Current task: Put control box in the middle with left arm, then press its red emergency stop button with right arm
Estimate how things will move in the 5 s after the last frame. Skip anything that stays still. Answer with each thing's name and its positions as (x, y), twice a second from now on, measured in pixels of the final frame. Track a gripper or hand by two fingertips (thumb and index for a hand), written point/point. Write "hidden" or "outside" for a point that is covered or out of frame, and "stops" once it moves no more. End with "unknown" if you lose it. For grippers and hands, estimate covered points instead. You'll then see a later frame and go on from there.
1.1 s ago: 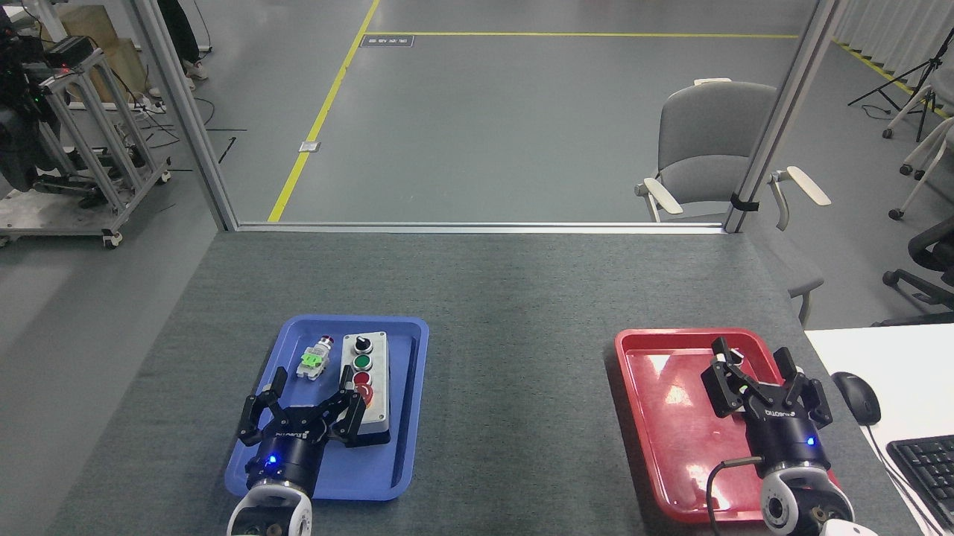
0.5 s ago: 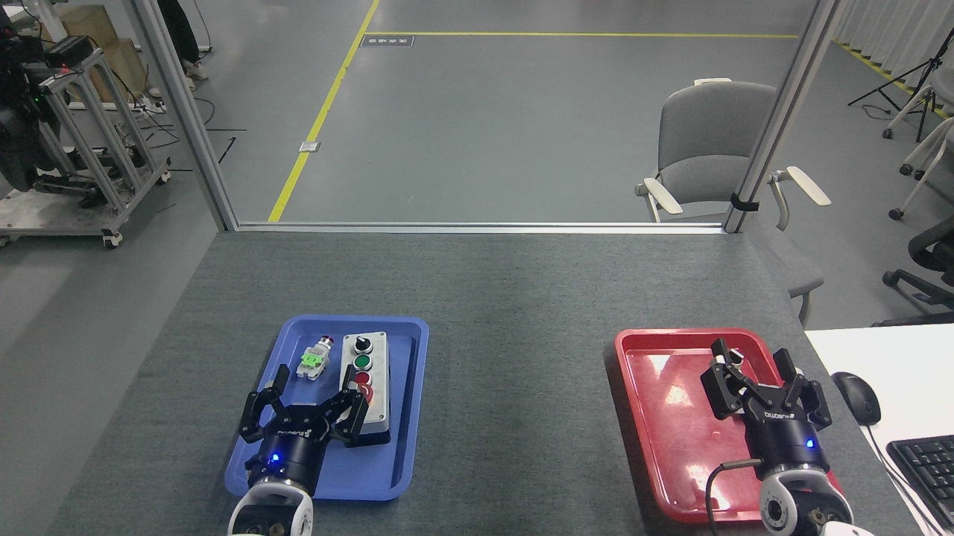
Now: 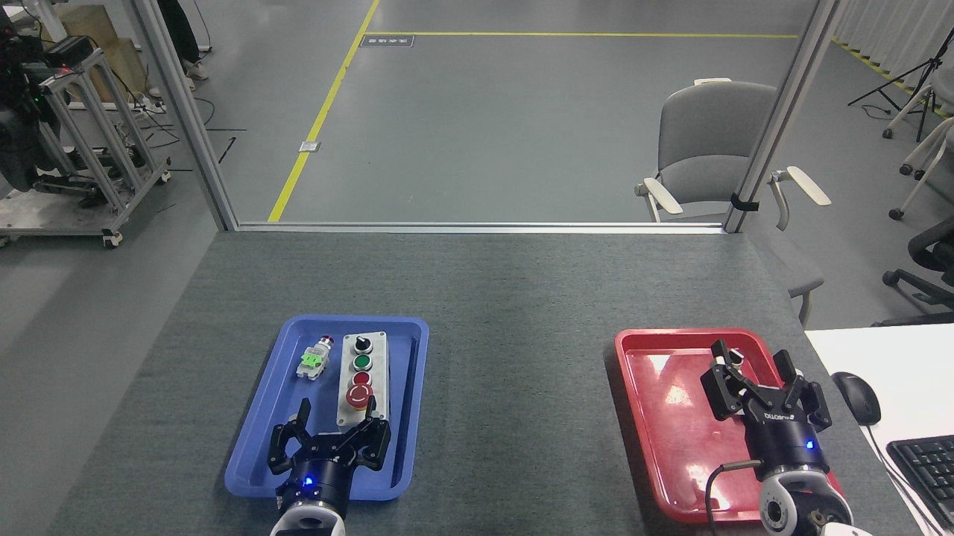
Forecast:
grey control box with buttons: (364, 386) (364, 386) (359, 384) (368, 369) (445, 358) (498, 383) (503, 403) (508, 410) stops
left robot hand: (371, 399)/(306, 400) (385, 411)/(321, 411) (381, 415)/(324, 414) (390, 402)/(332, 404) (463, 397)/(403, 395) (511, 428)/(452, 415) (515, 449)/(456, 431) (537, 438)/(472, 417) (443, 405)/(373, 393) (340, 388)/(268, 383) (303, 382)/(231, 382)
right robot hand: (718, 342)/(781, 353) (717, 344)/(780, 354) (718, 344)/(781, 354) (718, 345)/(782, 356) (721, 346)/(785, 357) (726, 348)/(790, 361) (727, 352)/(791, 366) (730, 353)/(793, 366) (692, 338)/(701, 324) (578, 370)/(572, 347) (517, 408)/(509, 382)
robot's left gripper: (306, 402)/(366, 398) (322, 409)/(381, 407) (329, 411)/(373, 409) (355, 397)/(355, 397) (441, 364)/(441, 364) (492, 415)/(492, 415) (460, 423)/(513, 437) (475, 416)/(532, 433) (372, 390)/(435, 399) (251, 381)/(318, 386) (232, 384)/(295, 381)
robot's right gripper: (775, 352)/(718, 344) (775, 353)/(718, 345) (774, 354)/(717, 346) (776, 354)/(718, 346) (777, 355)/(720, 346) (786, 359)/(728, 347) (786, 364)/(728, 353) (783, 364)/(731, 353) (707, 323)/(707, 323) (556, 344)/(556, 344) (503, 395)/(503, 395)

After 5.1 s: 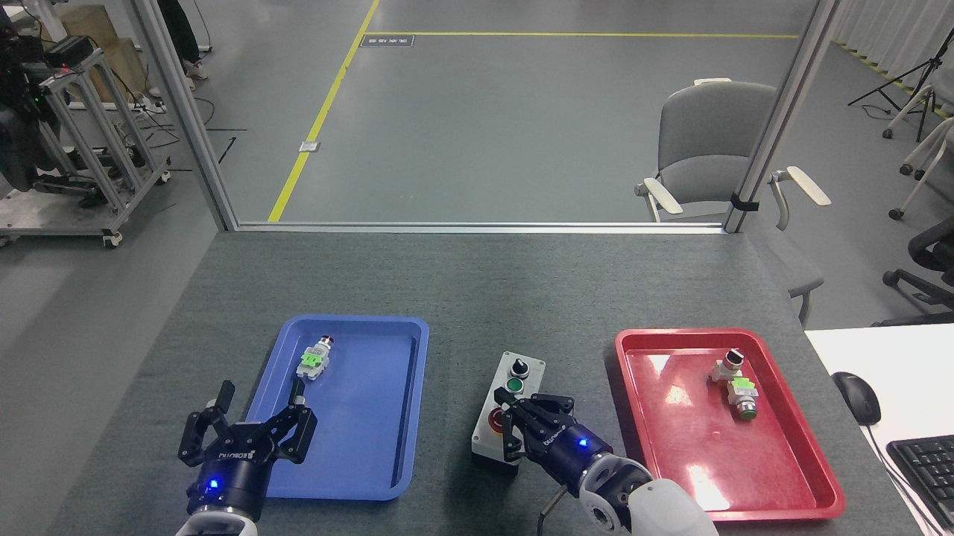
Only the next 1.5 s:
left robot hand: (300, 381)/(228, 383) (304, 377)/(232, 378) (335, 374)/(265, 377) (335, 375)/(267, 381)
right robot hand: (507, 418)/(498, 393) (495, 423)/(486, 400) (501, 418)/(493, 395) (633, 316)/(687, 315)
robot's left gripper: (227, 383)/(291, 378) (234, 376)/(298, 371) (263, 376)/(326, 370) (266, 380)/(328, 372)
robot's right gripper: (497, 393)/(497, 393) (485, 408)/(485, 408) (525, 389)/(481, 416) (684, 315)/(633, 316)

